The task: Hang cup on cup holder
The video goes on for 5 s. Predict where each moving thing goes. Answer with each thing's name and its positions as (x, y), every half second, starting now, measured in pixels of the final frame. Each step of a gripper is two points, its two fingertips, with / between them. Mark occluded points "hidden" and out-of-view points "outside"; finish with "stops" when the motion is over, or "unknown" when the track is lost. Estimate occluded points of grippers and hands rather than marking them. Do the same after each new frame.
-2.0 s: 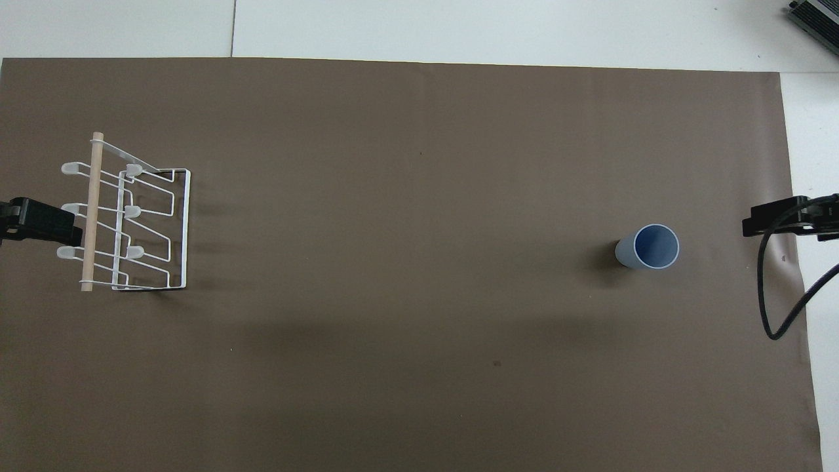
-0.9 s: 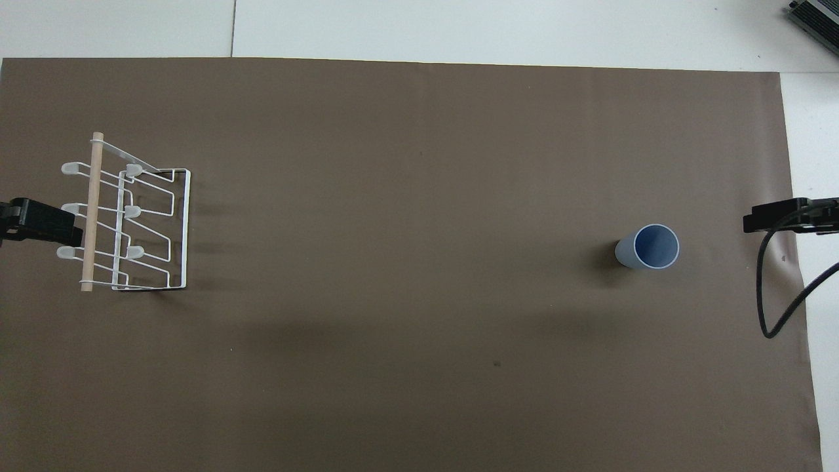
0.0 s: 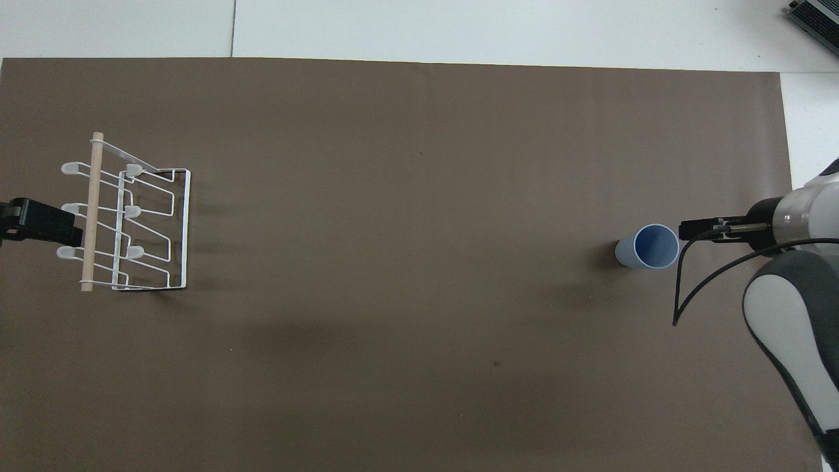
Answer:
blue plastic cup: (649, 248) (649, 248) (649, 248) (649, 248) (649, 248) (649, 248) (648, 250) (657, 242) (681, 220) (702, 204) (669, 186)
robot's left gripper: (72, 237)/outside (72, 237)/outside (72, 237)/outside (72, 237)/outside (72, 237)/outside (72, 237)/outside (72, 237)/outside (84, 238)/(9, 238) (106, 230)/(35, 243) (158, 194)/(111, 248) (230, 180)/(194, 248)
robot's right gripper: (740, 231)/(684, 230) (712, 231)/(660, 231) (702, 241)/(652, 241) (694, 249)/(645, 249) (687, 250)/(649, 250) (668, 250)/(665, 250) (668, 250)/(665, 250) (672, 245)/(669, 245) (705, 225)/(702, 225) (741, 202)/(738, 202) (681, 193)/(678, 193)

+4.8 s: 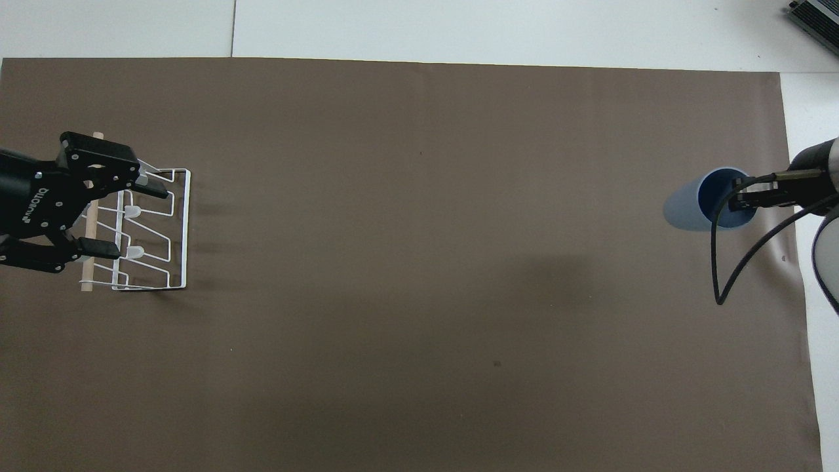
blue plastic cup: (711, 199) (614, 169) (493, 177) (439, 171) (400, 168) (389, 168) (382, 178) (382, 188) (385, 188) (382, 186) (372, 193)
robot's left gripper: (190, 191)/(149, 254) (246, 157)/(230, 236) (282, 161)/(277, 244) (338, 162)/(339, 244) (326, 141)/(334, 224) (326, 121)/(337, 207) (340, 120)/(344, 206) (363, 146)/(362, 208) (364, 150)/(363, 212) (356, 145)/(356, 207) (344, 163)/(337, 220)
robot's right gripper: (719, 199)/(716, 198) (630, 176)/(628, 175) (517, 186)/(515, 185) (433, 182)/(432, 180) (417, 183)/(415, 181) (415, 182)/(413, 180) (403, 198)/(401, 196) (412, 201)/(410, 199) (412, 204)/(410, 203) (422, 231)/(395, 208) (440, 235)/(402, 210)

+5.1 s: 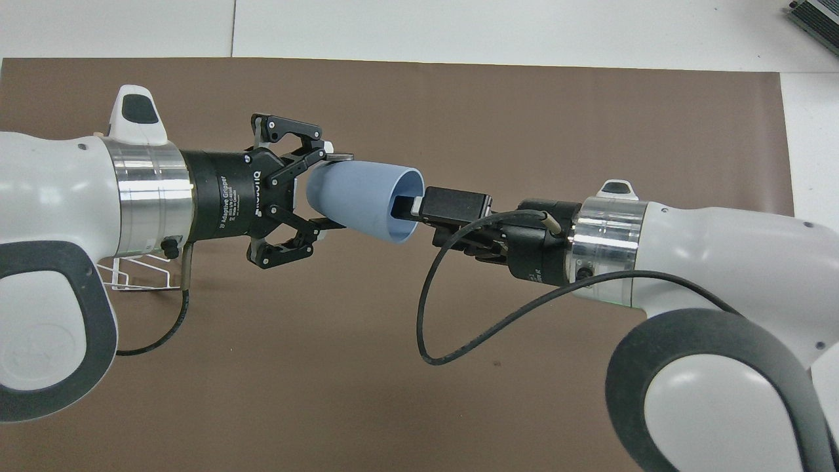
blue plastic cup: (367, 199) (342, 214) (226, 199) (136, 154) (111, 129) (113, 139) (118, 148) (128, 159) (144, 175) (152, 179) (155, 178)
robot's left gripper: (340, 168)/(332, 224) (275, 170)/(258, 218) (167, 148)/(134, 187) (126, 107)/(80, 135) (99, 81)/(53, 105) (101, 93)/(58, 115) (107, 106)/(65, 127) (119, 117)/(78, 137) (117, 122)/(76, 143) (123, 119)/(69, 146) (128, 118)/(80, 149)
robot's right gripper: (442, 235)/(403, 210) (482, 206)/(435, 194) (539, 189)/(483, 194) (623, 181)/(569, 201) (688, 213)/(632, 231) (762, 223)/(695, 234) (825, 222)/(755, 224) (806, 227)/(738, 227) (800, 224)/(733, 224) stops

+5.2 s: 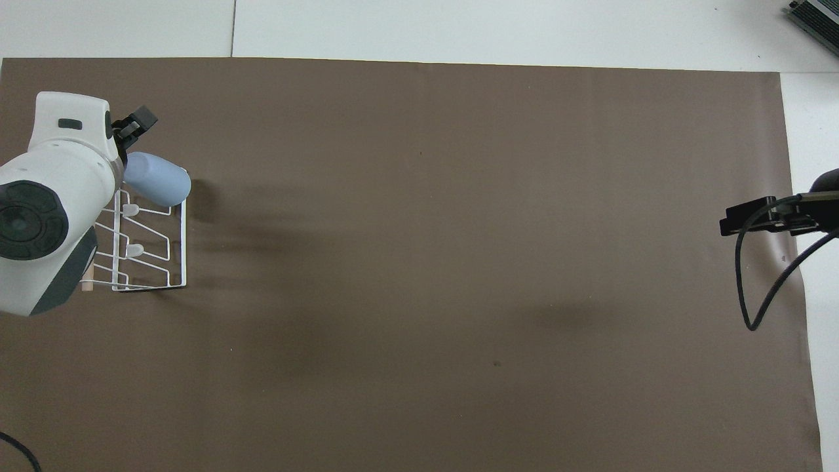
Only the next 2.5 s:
robot's left gripper: (136, 118)/(90, 151) (163, 126)/(115, 161) (116, 193)/(46, 207) (125, 231)/(55, 232) (125, 229)/(54, 229) (110, 223)/(37, 216)
robot's right gripper: (796, 228)/(730, 228) (797, 229)/(731, 228) (814, 225)/(747, 222) (820, 225)/(754, 217) stops

